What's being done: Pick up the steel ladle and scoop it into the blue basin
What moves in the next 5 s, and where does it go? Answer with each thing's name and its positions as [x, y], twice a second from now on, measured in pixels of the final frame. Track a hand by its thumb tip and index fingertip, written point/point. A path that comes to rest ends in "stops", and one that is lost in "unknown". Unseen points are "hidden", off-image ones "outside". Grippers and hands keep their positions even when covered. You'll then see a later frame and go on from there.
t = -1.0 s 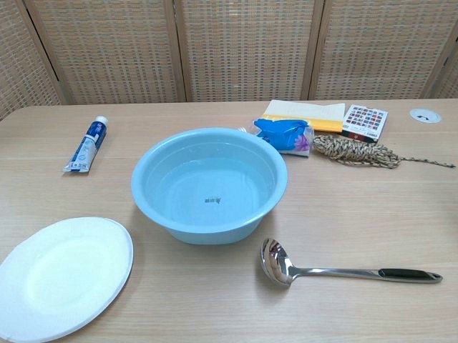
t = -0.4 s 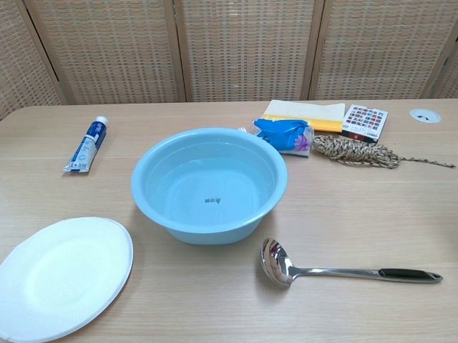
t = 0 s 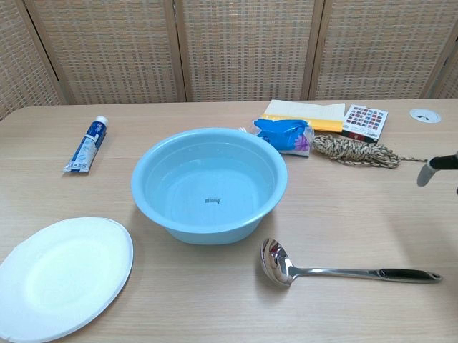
steel ladle with black handle: [343, 271] [343, 271] [343, 271] [343, 271] [344, 271] [350, 275] [357, 268] [367, 252] [361, 241] [323, 185] [284, 131]
five-fingered robot hand: [457, 194]/[421, 184] [418, 272]/[398, 238] [397, 278]/[385, 256] [390, 286]/[377, 265] [386, 282]/[379, 268] [395, 280]/[387, 267] [410, 267]/[400, 255] [427, 247]/[416, 236] [424, 229]/[411, 218] [380, 171]/[369, 162] [329, 118]/[321, 110]

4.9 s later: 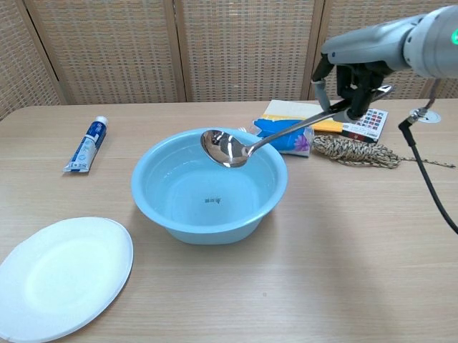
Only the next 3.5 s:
steel ladle with black handle: [289, 129] [265, 136] [261, 150] [258, 165] [262, 175] [273, 167] [273, 150] [273, 139]
five-fingered robot hand: [336, 118]/[327, 110] [304, 119]/[297, 112] [297, 126]/[288, 119] [294, 140]/[285, 132] [303, 154]/[294, 146] [315, 144]/[307, 136] [316, 125]/[308, 117] [314, 107]/[306, 100]

